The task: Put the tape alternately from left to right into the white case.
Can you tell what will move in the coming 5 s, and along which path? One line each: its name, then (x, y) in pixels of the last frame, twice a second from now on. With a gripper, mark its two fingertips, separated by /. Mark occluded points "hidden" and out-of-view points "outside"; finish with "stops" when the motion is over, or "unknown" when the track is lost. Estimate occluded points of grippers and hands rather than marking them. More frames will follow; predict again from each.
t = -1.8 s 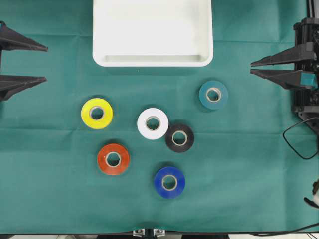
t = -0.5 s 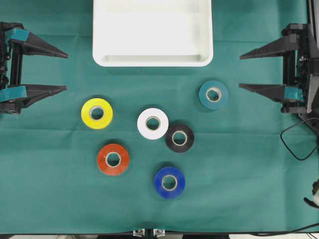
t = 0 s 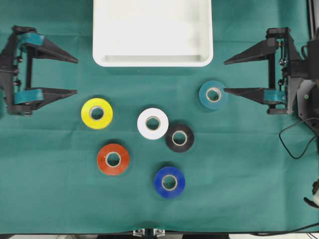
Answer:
robot's left gripper: (76, 61)/(74, 92) (99, 71)/(98, 100) (111, 77)/(110, 104) stops
robot's right gripper: (227, 93)/(227, 60) (213, 96)/(213, 65) (198, 100)/(198, 71) (191, 103)/(191, 75) (197, 104)/(197, 76) (210, 102)/(211, 75) (216, 100)/(217, 73) (219, 95)/(222, 69) (219, 93)/(224, 69) (214, 94)/(220, 71) (214, 85)/(216, 77)

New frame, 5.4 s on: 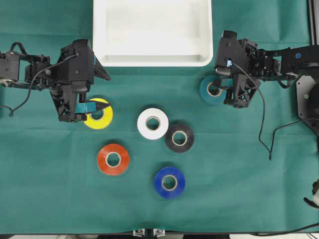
teal tape roll: (214, 90) (207, 82) (198, 55) (188, 42) (185, 39) (186, 38) (185, 40) stops
robot's right gripper: (214, 84)/(216, 76) (206, 76)/(208, 67) (201, 45)/(204, 37) (186, 32)/(189, 24) (186, 32)/(190, 24) (186, 31)/(190, 24) (184, 37)/(193, 18) (183, 37)/(193, 18) (182, 44)/(190, 24) (182, 76)/(186, 54) (187, 92)/(189, 69)

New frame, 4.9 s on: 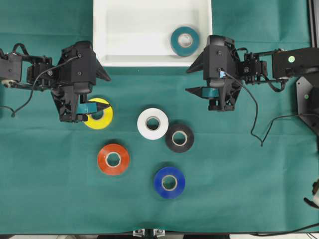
white tape roll: (153, 123) (153, 123) (153, 123) (153, 123) (153, 123) (152, 123) (150, 123) (149, 121) (151, 96) (154, 65) (155, 41)
robot's left gripper: (111, 80)/(111, 106) (115, 81)/(115, 106) (130, 94)/(129, 120) (145, 100)/(144, 124) (156, 101)/(156, 125) (156, 101)/(156, 124) (153, 111)/(153, 114) (153, 110)/(153, 113) (159, 81)/(159, 84) (161, 37)/(162, 40) (159, 26)/(159, 29)
robot's right gripper: (187, 92)/(189, 69) (187, 92)/(189, 69) (187, 92)/(189, 69) (187, 93)/(189, 71) (190, 95)/(192, 72) (191, 96)/(192, 73) stops

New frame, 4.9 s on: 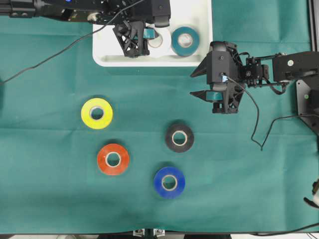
robot's left gripper: (159, 27)/(159, 30) (159, 27)/(159, 29) (156, 15)/(159, 46) (157, 19)/(159, 49) (155, 56)/(153, 87) (147, 82)/(145, 112) (143, 88)/(142, 117) (135, 89)/(133, 118) (129, 85)/(128, 114) (126, 82)/(125, 111) (127, 80)/(127, 109)
robot's right gripper: (192, 96)/(194, 74) (192, 96)/(194, 74) (192, 96)/(193, 74) (192, 96)/(193, 74) (192, 96)/(193, 74) (191, 97)/(193, 75) (190, 104)/(191, 81) (184, 116)/(184, 93) (160, 137)/(159, 114) (134, 145)/(133, 122) (119, 154)/(120, 131)

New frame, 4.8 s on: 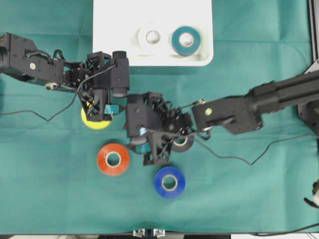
red tape roll: (113, 159) (113, 159) (113, 159) (113, 159) (114, 159) (117, 158) (126, 156) (137, 148) (151, 133) (159, 101) (158, 48)
robot's right gripper: (124, 148)/(124, 126) (113, 158)/(113, 135) (109, 158)/(111, 135) (108, 158)/(109, 136) (108, 152)/(108, 142) (111, 155)/(111, 145) (115, 152)/(115, 142) (141, 145)/(141, 135) (159, 139)/(160, 128) (153, 94)/(155, 84) (155, 41)/(159, 31)

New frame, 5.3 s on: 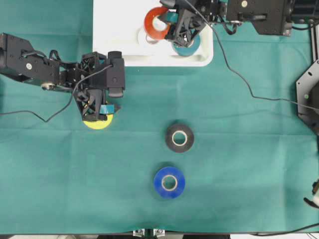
red tape roll: (160, 23) (157, 12) (155, 6) stops
robot's left gripper: (122, 81)/(122, 110) (122, 82)/(121, 111) (122, 83)/(122, 112) (122, 84)/(122, 112) (122, 84)/(122, 112) (124, 84)/(124, 112) (124, 84)/(124, 112) (127, 83)/(127, 112) (127, 84)/(127, 112) (137, 86)/(136, 116) (159, 99)/(163, 128)
robot's right gripper: (160, 17)/(164, 8) outside outside (152, 4)/outside (157, 8)/outside (166, 35)/(175, 13) (171, 74)/(175, 50) (180, 93)/(183, 69) (181, 95)/(184, 71) (183, 96)/(185, 72) (187, 96)/(189, 73)

